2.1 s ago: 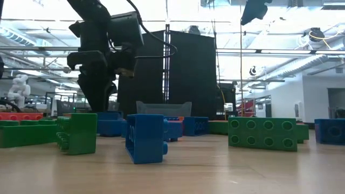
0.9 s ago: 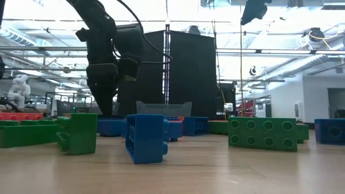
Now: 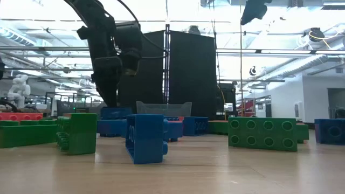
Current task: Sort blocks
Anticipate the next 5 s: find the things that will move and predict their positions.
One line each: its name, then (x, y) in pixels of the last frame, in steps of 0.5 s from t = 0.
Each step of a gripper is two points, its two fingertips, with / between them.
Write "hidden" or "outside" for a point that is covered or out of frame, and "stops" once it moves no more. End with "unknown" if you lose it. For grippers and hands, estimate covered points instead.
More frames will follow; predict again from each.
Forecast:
long blue block: (116, 113) (113, 119) (112, 120) (111, 122) (109, 123) (131, 102) (153, 81) (154, 103) hidden hidden hidden
robot's left gripper: (115, 104)/(116, 102) (111, 105)/(111, 101) (112, 105)/(115, 105) (108, 110)/(112, 110) (104, 121)/(108, 121) (117, 102)/(120, 101) (149, 79)/(153, 79) (150, 94)/(157, 95) (169, 80)/(178, 75) (176, 83)/(171, 80) (183, 92)/(177, 92)

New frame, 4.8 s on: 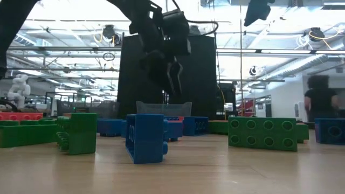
red block: (174, 122) (174, 122) (172, 121) (158, 74) (75, 13) hidden hidden hidden hidden hidden hidden
robot's left gripper: (180, 89)/(174, 88) (181, 108)/(174, 109) (178, 114)/(176, 115) (176, 68)/(177, 67) (79, 1)/outside outside outside outside outside outside outside

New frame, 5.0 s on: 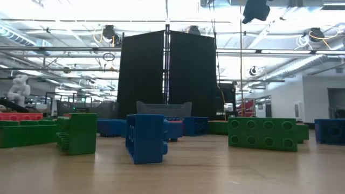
red block: (19, 122) (19, 122) (19, 122) (22, 121) (31, 73) hidden hidden hidden hidden hidden hidden
robot's left gripper: outside (29, 71)/(45, 69) (13, 89)/(33, 91) (3, 117)/(17, 120) (31, 68)/(34, 67) outside outside outside (111, 50)/(106, 43) (104, 79)/(92, 74) (98, 99)/(82, 97)

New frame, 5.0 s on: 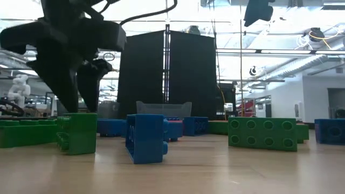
red block: (78, 123) (78, 123) (80, 124) (79, 69) (38, 9) hidden hidden hidden hidden hidden hidden
robot's left gripper: (97, 100)/(81, 99) (87, 123)/(66, 125) (83, 123)/(73, 123) (84, 72)/(77, 68) (45, 6)/outside outside outside outside outside (83, 28)/(93, 24) (139, 61)/(153, 57)
robot's right gripper: (244, 21)/(245, 27) (244, 22)/(245, 27) (244, 22)/(245, 27) (243, 21)/(244, 27) (238, 19)/(239, 25) stops

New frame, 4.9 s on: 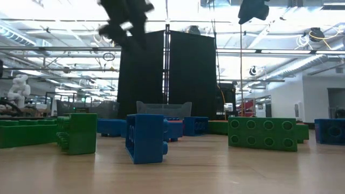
robot's left gripper: (135, 49)/(148, 45) (137, 89)/(152, 87) (143, 106)/(159, 106) (144, 118)/(156, 119) (149, 117)/(156, 117) (139, 79)/(146, 77) (56, 18)/(59, 10) outside outside outside (43, 22)/(43, 10)

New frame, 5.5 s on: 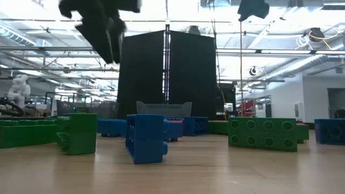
blue block: (112, 127) (112, 126) (112, 125) (112, 124) (115, 114) (132, 87) (156, 77) (158, 84) (165, 80) (172, 76) (171, 79)
robot's left gripper: (121, 56)/(115, 55) (129, 90)/(113, 90) (118, 110)/(99, 110) (117, 122)/(102, 123) (112, 117)/(108, 117) (146, 75)/(147, 75) (162, 61)/(165, 61) (160, 79)/(168, 78) (169, 76)/(180, 69) (177, 67)/(185, 59) (173, 73)/(180, 67)
robot's right gripper: (238, 15)/(239, 21) (240, 17)/(241, 23) (241, 17)/(242, 23) (241, 17)/(242, 23) (241, 17)/(242, 23) (233, 15)/(235, 21) (231, 14)/(233, 20) (223, 11)/(225, 17) (185, 29)/(188, 32) (186, 38)/(187, 43) (172, 47)/(173, 52)

